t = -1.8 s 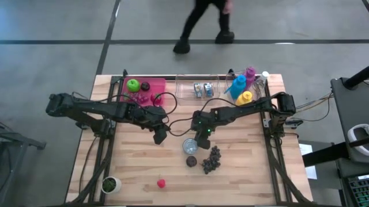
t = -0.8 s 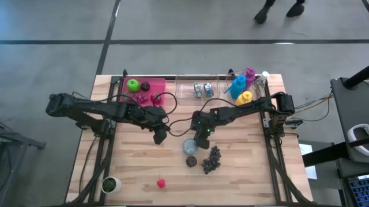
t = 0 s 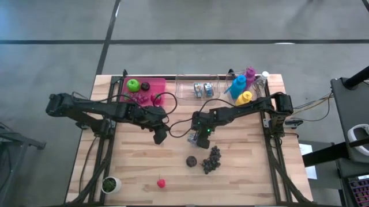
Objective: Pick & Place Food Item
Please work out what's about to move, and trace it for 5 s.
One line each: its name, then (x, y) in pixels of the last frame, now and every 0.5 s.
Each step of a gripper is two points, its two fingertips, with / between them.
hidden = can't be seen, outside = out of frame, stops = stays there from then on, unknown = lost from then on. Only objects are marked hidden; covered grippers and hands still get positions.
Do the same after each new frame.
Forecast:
robot's right gripper: (196, 139)/(196, 139) (197, 137)/(197, 137) (206, 127)/(206, 126) (207, 130)/(207, 130) (207, 133)/(207, 128) (204, 138)/(205, 129) (196, 145)/(197, 136) (195, 141)/(197, 132) (194, 143)/(196, 135) stops

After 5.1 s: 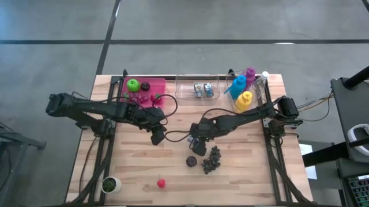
blue and silver can: (195, 140) (195, 140) (193, 112) (190, 92) (187, 89) (185, 91) (186, 93) stops
robot's right gripper: (194, 143)/(196, 137) (194, 141)/(196, 137) (193, 121)/(195, 117) (190, 88)/(195, 86) (184, 86)/(188, 85) (181, 89)/(186, 88) (183, 90)/(187, 89) (182, 91)/(189, 89) (181, 88)/(189, 86) (182, 80)/(190, 77) (192, 86)/(200, 79)

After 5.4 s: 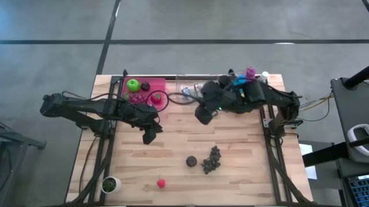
robot's left gripper: (161, 128)/(162, 131) (159, 142)/(158, 149) (157, 161)/(156, 167) (162, 165)/(158, 170) (162, 174)/(158, 178) (161, 176)/(157, 180) (160, 174)/(157, 178) (162, 176)/(158, 179) stops
robot's right gripper: (198, 99)/(205, 91) (210, 98)/(216, 90) (222, 98)/(228, 89) (225, 102)/(231, 94) (227, 109)/(232, 101) (226, 108)/(230, 100) stops

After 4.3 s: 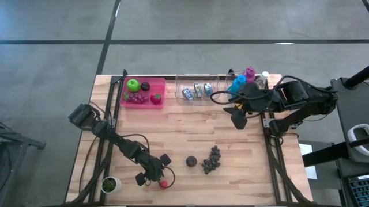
small red fruit: (163, 185) (163, 183) (163, 182) (162, 176) (165, 143) (164, 115) hidden hidden hidden hidden hidden
robot's left gripper: (163, 177)/(159, 180) (162, 178)/(160, 179) (160, 178)/(160, 178) (159, 170)/(159, 170) (159, 142)/(159, 142) (158, 117)/(158, 117) (148, 93)/(148, 93) (148, 90)/(148, 90) (148, 90)/(149, 90) (150, 89)/(154, 89) (158, 95)/(161, 97)
robot's right gripper: (224, 109)/(229, 101) (224, 109)/(229, 101) (224, 109)/(228, 101) (224, 109)/(228, 101) (223, 109)/(227, 100) (223, 108)/(227, 100) (223, 108)/(226, 100) (222, 108)/(226, 99) (221, 107)/(225, 99) (221, 108)/(225, 99) (221, 123)/(223, 114)

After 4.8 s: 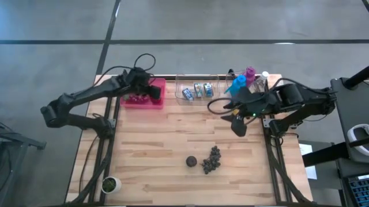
dark grape bunch: (212, 160) (212, 160) (212, 160) (212, 160) (212, 161) (212, 161) (212, 159) (212, 153) (203, 136) (194, 122) (185, 117)
robot's left gripper: (156, 91)/(159, 92) (160, 104)/(161, 108) (160, 108)/(161, 112) (159, 108)/(161, 112) (159, 108)/(161, 112) (159, 108)/(161, 112) (160, 108)/(161, 112) (160, 108)/(161, 112) (160, 108)/(161, 111) (169, 107)/(169, 112) (177, 112)/(177, 117)
robot's right gripper: (222, 117)/(224, 108) (219, 139)/(218, 130) (217, 155)/(214, 147) (208, 163)/(204, 156) (206, 166)/(202, 160) (207, 168)/(203, 163) (206, 164)/(205, 164) (208, 155)/(208, 155) (205, 133)/(205, 133) (193, 116)/(193, 116) (181, 110)/(181, 110)

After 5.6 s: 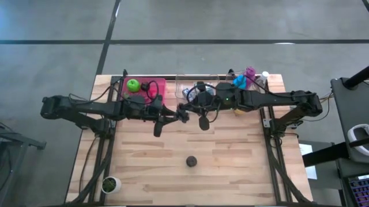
dark grape bunch: (182, 113) (182, 112) (183, 112) (183, 113) (183, 112) (183, 112) (183, 112) (184, 114) (179, 112) (163, 102) (148, 92)
robot's left gripper: (178, 115)/(178, 120) (178, 113)/(178, 121) (179, 112)/(180, 119) (183, 112)/(184, 119) (183, 112)/(184, 119) (184, 115)/(184, 116) (184, 115)/(184, 115) (184, 115)/(184, 115) (177, 108)/(177, 108) (154, 92)/(154, 92) (140, 90)/(140, 90)
robot's right gripper: (182, 107)/(182, 107) (182, 107)/(182, 107) (182, 107)/(182, 107) (182, 107)/(182, 107) (182, 107)/(182, 107) (182, 107)/(182, 107) (182, 107)/(182, 107) (182, 109)/(182, 105) (184, 109)/(184, 100) (189, 107)/(189, 98) (188, 107)/(188, 98)

